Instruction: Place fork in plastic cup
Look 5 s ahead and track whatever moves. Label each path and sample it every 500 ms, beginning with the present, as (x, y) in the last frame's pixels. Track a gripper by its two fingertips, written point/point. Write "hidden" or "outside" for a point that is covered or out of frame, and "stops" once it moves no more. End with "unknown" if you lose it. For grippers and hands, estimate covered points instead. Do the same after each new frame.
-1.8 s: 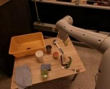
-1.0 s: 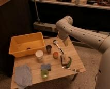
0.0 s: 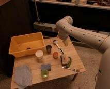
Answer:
robot's right gripper: (65, 46)/(57, 38) (65, 46)/(57, 38) (70, 52)/(63, 43) (72, 59)/(65, 49) (72, 60)/(65, 50) (72, 62)/(66, 52) (72, 66)/(66, 56) (74, 68)/(69, 58) (74, 71)/(70, 62) (74, 73)/(70, 63) (73, 71)/(71, 66)

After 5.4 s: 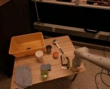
robot's right gripper: (72, 69)/(71, 68) (72, 69)/(72, 68) (72, 68)/(71, 67) (72, 71)/(70, 64) (72, 74)/(69, 63) (71, 75)/(69, 63) (71, 74)/(69, 63) (71, 73)/(70, 62) (71, 72)/(70, 64) (71, 72)/(70, 65) (71, 71)/(70, 65)

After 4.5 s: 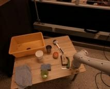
metal fork: (71, 70) (71, 70) (71, 69) (70, 69) (70, 69) (71, 66) (68, 63) (60, 64) (55, 66) (51, 68) (46, 70)
robot's right gripper: (71, 72)/(70, 65) (71, 71)/(70, 65) (70, 70)/(70, 67) (70, 70)/(70, 67) (70, 70)/(70, 67) (71, 67)/(70, 63) (69, 63)/(68, 59) (62, 64)/(60, 60) (56, 66)/(54, 63) (53, 67)/(51, 64) (47, 72)/(44, 69)

